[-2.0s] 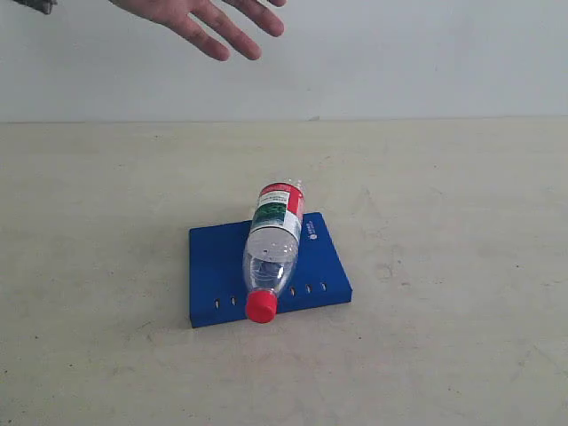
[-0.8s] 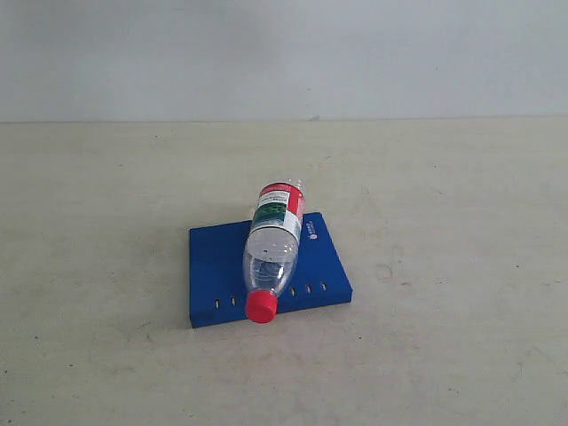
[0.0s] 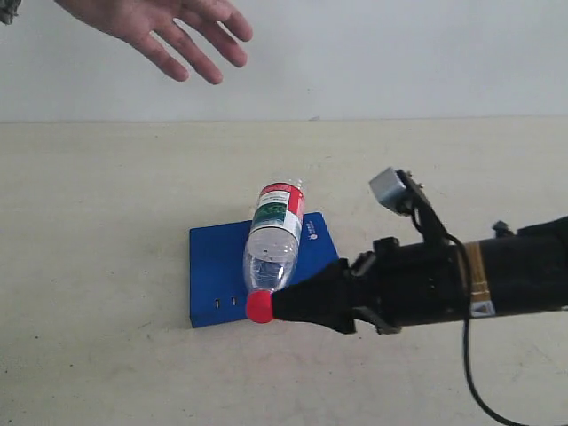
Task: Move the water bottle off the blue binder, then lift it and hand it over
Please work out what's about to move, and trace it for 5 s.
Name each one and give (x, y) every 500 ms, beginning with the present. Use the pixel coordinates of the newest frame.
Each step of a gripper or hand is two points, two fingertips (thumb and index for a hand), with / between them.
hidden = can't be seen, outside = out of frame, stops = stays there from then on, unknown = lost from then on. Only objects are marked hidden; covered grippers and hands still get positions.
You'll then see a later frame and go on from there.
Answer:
clear water bottle with red cap: (273, 241) (272, 241) (270, 241) (252, 239) (217, 234) (161, 226) (112, 218) (92, 213) stops
human hand: (227, 13)/(248, 35) (223, 6)/(245, 18) (219, 2)/(241, 2) (215, 1)/(241, 2) (198, 0)/(229, 7) (179, 0)/(216, 5) (167, 0)/(205, 0) (160, 0)/(197, 0) outside outside outside
robot's right gripper: (270, 307)/(302, 304) (238, 293)/(271, 310) (241, 297)/(272, 320) (229, 274)/(257, 302) (226, 297)/(238, 304) (206, 322)/(207, 307) (191, 245)/(203, 211) outside outside (456, 372)/(456, 371) (233, 310)/(233, 309)

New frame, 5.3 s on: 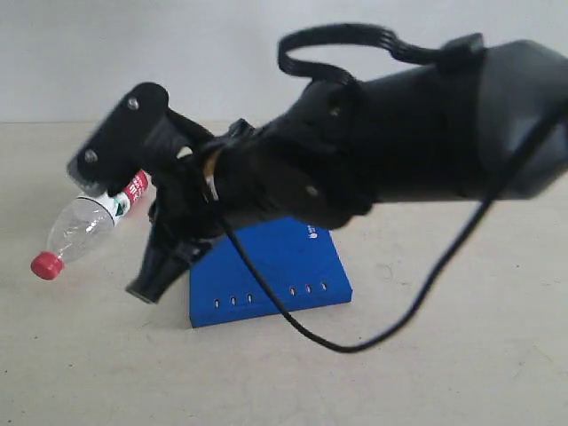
robot's left gripper: outside outside outside outside outside outside outside outside outside (12, 186)/(52, 186) (21, 242)/(70, 248)
robot's right gripper: (162, 218)/(162, 217) (75, 225)/(76, 225) (29, 234)/(30, 234) (62, 201)/(63, 200) outside outside outside outside outside outside outside

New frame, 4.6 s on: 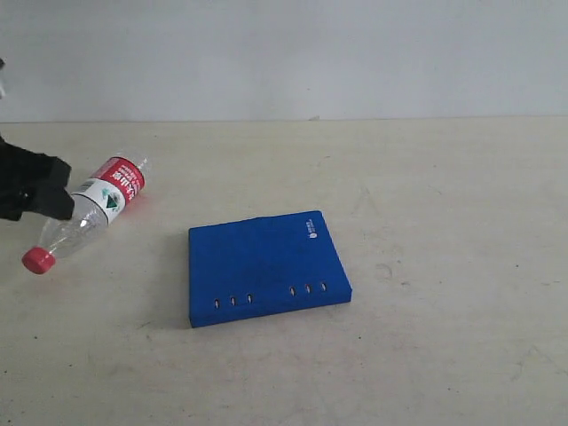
clear water bottle with red cap: (90, 209) (90, 209) (91, 209) (93, 208) (75, 174) (50, 148) (59, 180) (92, 212) (120, 174) (123, 161) (116, 159)
robot's left gripper: (22, 212)/(72, 212) (27, 222)/(75, 228) (42, 236)/(87, 244) (43, 275)/(68, 281) outside/(26, 183) outside/(5, 184) outside (8, 211)/(32, 221) (36, 157)/(74, 165) (30, 107)/(71, 115) (117, 222)/(149, 213)
robot's right gripper: outside outside outside outside outside outside outside outside outside outside (425, 290)/(447, 290)

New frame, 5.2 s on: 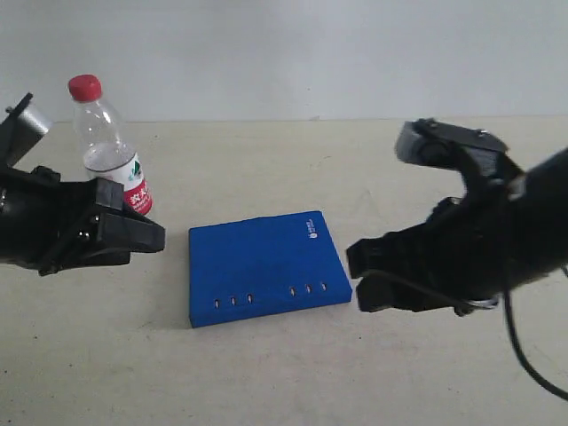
blue ring binder: (267, 268) (267, 268) (267, 268) (267, 268) (258, 263) (254, 251) (259, 217) (292, 238) (270, 269) (266, 297) (267, 297)
robot's left gripper: (132, 248)/(165, 235) (139, 275)/(180, 256) (172, 296)/(209, 268) (176, 284)/(211, 260) (188, 297)/(221, 272) (187, 291)/(212, 272) (152, 284)/(180, 264) (171, 348)/(195, 315) (188, 346)/(207, 310) (180, 350)/(202, 316) (164, 354)/(191, 319)
robot's right gripper: (363, 300)/(408, 300) (372, 226)/(415, 235) (355, 243)/(382, 261) (338, 251)/(360, 270) (296, 263)/(315, 275) (299, 283)/(300, 283) (312, 218)/(312, 219) (345, 247)/(346, 248) (291, 345)/(318, 340) (390, 338)/(422, 311) (315, 227)/(349, 218)

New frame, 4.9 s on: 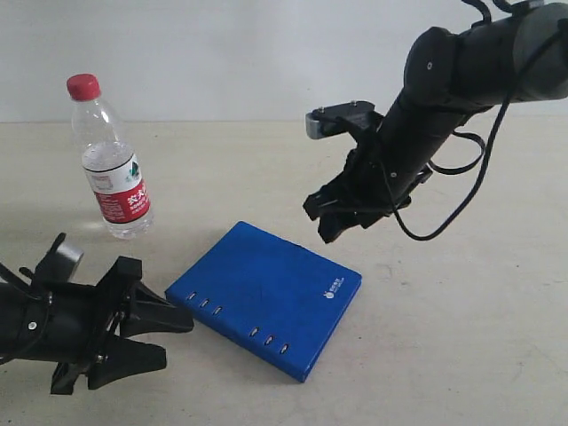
blue ring binder: (266, 297) (270, 296) (287, 283) (297, 275) (297, 275) (297, 275) (297, 272) (294, 268) stops
robot's left gripper: (168, 357)/(193, 321) (195, 320)/(221, 288) (236, 268)/(258, 241) (229, 268)/(252, 240) (203, 261)/(231, 237) (208, 274)/(238, 252) (215, 266)/(244, 245) (233, 225)/(259, 205) (239, 253)/(247, 247) (155, 188)/(158, 187) (118, 245)/(122, 245)
robot's right gripper: (323, 235)/(356, 222) (282, 241)/(316, 240) (267, 266)/(293, 265) (352, 233)/(380, 232) (337, 229)/(363, 234) (329, 243)/(352, 249) (315, 224)/(337, 235) (311, 186)/(334, 199) (368, 163)/(384, 168) outside (559, 271)/(560, 271)

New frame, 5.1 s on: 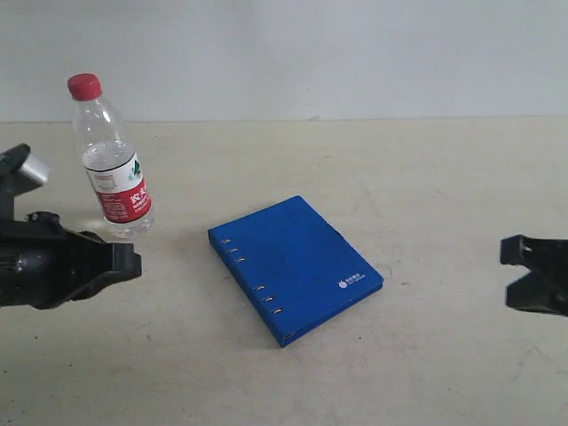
blue ring binder: (294, 268) (294, 268) (289, 269) (277, 269) (260, 270) (261, 239) (272, 193) (280, 192) (297, 247) (295, 249) (291, 254)
robot's left gripper: (135, 261)/(138, 261) (184, 328)/(219, 316) (213, 283)/(245, 268) (202, 282)/(236, 269) (189, 276)/(223, 267) (171, 273)/(204, 256) (218, 249)/(237, 227) (222, 239)/(237, 219) (228, 250)/(240, 234) (226, 256)/(239, 241) (226, 254)/(238, 238)
robot's right gripper: (514, 299)/(515, 299) (380, 218)/(404, 238) (353, 242)/(372, 265) (323, 246)/(336, 257) (255, 281)/(268, 286) (269, 245)/(269, 245) (277, 208)/(277, 208) (293, 196)/(294, 196) (321, 219)/(321, 220) (306, 234)/(316, 241) (288, 242)/(289, 242)

